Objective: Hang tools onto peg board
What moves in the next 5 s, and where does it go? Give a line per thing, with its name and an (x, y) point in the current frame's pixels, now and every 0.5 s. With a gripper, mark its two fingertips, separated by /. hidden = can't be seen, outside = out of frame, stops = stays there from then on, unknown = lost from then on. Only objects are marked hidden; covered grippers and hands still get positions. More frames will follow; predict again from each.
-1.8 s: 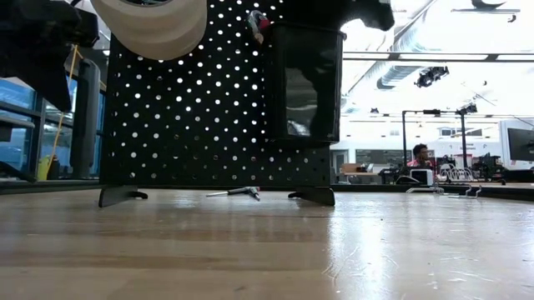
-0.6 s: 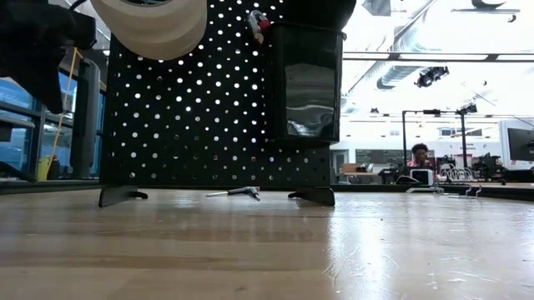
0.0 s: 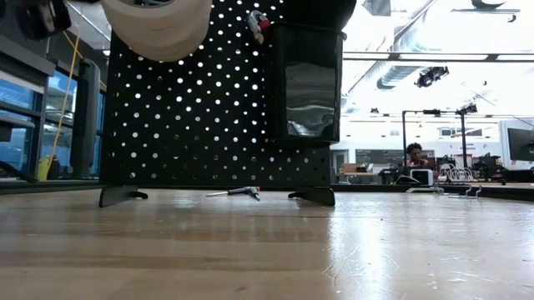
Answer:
black pegboard stand: (219, 90) (220, 90) (237, 92) (243, 92) (250, 92) (255, 93) (257, 93) stops
masking tape roll: (156, 9) (151, 8) (177, 13) (131, 79) (84, 144) (62, 187) (76, 195) (90, 204) (98, 209) stops
left gripper: outside (113, 77)/(118, 67) (139, 89)/(143, 82) (149, 93)/(153, 86) (159, 96)/(163, 89) (164, 100)/(169, 91) (162, 105)/(167, 89) (159, 110)/(166, 86) (147, 125)/(151, 100) (120, 155)/(114, 137) (93, 185)/(77, 174)
right gripper: outside outside outside outside outside (340, 38)/(349, 59) (338, 44)/(348, 61) (336, 49)/(348, 64) (340, 51)/(353, 64) (352, 47)/(364, 61) (364, 43)/(376, 58)

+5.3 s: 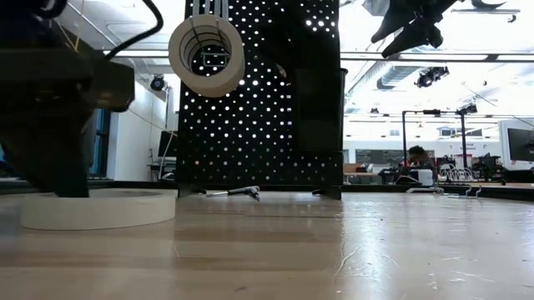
masking tape roll: (98, 209) (130, 129) (161, 49) (183, 6) (189, 20) (194, 34) (199, 45) (203, 50) (203, 48) (209, 53) (219, 57)
left gripper: (77, 203)/(55, 197) outside outside outside outside (193, 29)/(188, 21) (195, 35)/(190, 28) (199, 35)/(193, 29) (202, 32)/(196, 26) (205, 33)/(199, 28) (211, 30)/(205, 25)

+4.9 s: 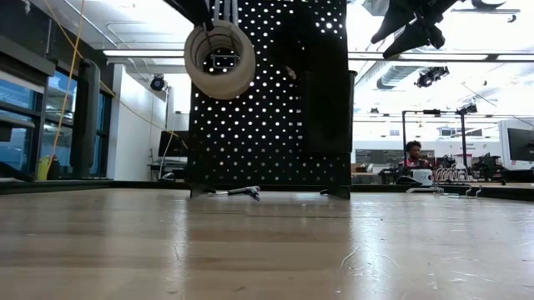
left gripper: (211, 30)/(205, 25) (212, 31)/(206, 26) (213, 35)/(205, 31) (212, 37)/(205, 33) (208, 32)/(201, 27) outside outside (212, 86)/(218, 78) (202, 128)/(208, 121) (217, 153)/(227, 143) (230, 169)/(247, 163)
right gripper: (370, 41)/(384, 57) (368, 35)/(378, 51) (305, 34)/(315, 49) (250, 26)/(262, 41) (240, 25)/(252, 40) (240, 25)/(252, 40) outside outside outside (416, 73)/(422, 78) (411, 66)/(418, 71)

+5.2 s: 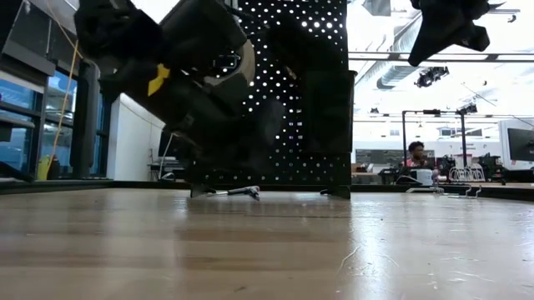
black screwdriver with red cap: (252, 193) (252, 193) (252, 193) (223, 196) (129, 206) (108, 217) (226, 217) (270, 208) (279, 204) (282, 203) (330, 136)
left gripper: (234, 173)/(255, 170) (234, 173)/(254, 172) (238, 183)/(259, 182) (236, 200)/(247, 199) (205, 171)/(216, 168) (183, 112)/(190, 107) (169, 98)/(175, 93) (163, 107)/(170, 102) (154, 112)/(162, 106) (148, 90)/(156, 84) (142, 69)/(150, 63)
right gripper: (408, 61)/(415, 67) (405, 60)/(411, 66) (402, 59)/(409, 64) (401, 59)/(408, 64) (398, 58)/(405, 63) (393, 56)/(399, 61) (389, 54)/(395, 59) (378, 76)/(388, 82) (310, 165)/(323, 172) (310, 203)/(320, 208) (354, 142)/(369, 147)

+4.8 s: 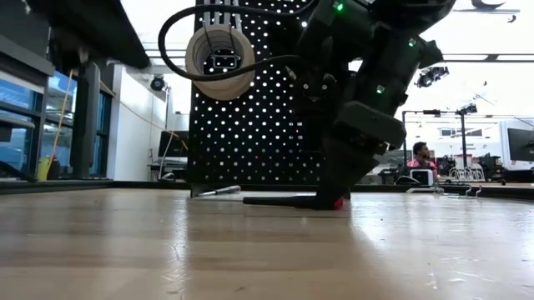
black screwdriver with red cap: (283, 203) (402, 36) (366, 19) (304, 31) (288, 11) (271, 13) hidden hidden hidden hidden hidden
right gripper: (318, 204)/(327, 209) (408, 49)/(431, 54) (396, 37)/(420, 37) (362, 52)/(382, 47) (342, 28)/(358, 23) (332, 28)/(347, 23) outside outside outside outside outside

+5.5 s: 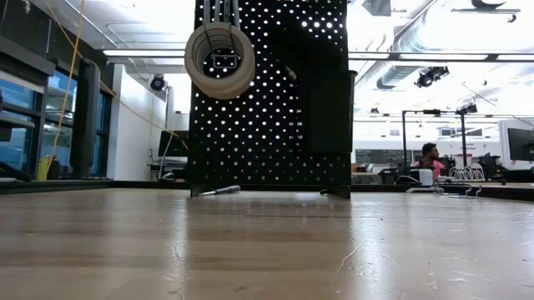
masking tape roll: (219, 60) (217, 58) (214, 51) (214, 51) (214, 51) (214, 51) (214, 51) (214, 51) (215, 50) (218, 50) (220, 49)
left gripper: outside outside outside outside outside outside outside (140, 134)/(143, 130) (156, 136)/(159, 131) (176, 139)/(179, 133) (196, 141)/(199, 135)
right gripper: outside (260, 10)/(270, 18) (275, 23)/(285, 33) (275, 25)/(285, 35) (286, 40)/(296, 52) (330, 47)/(339, 57) (382, 51)/(390, 59) (434, 56)/(440, 62) (438, 52)/(445, 58) (431, 46)/(437, 53) (424, 40)/(430, 48)

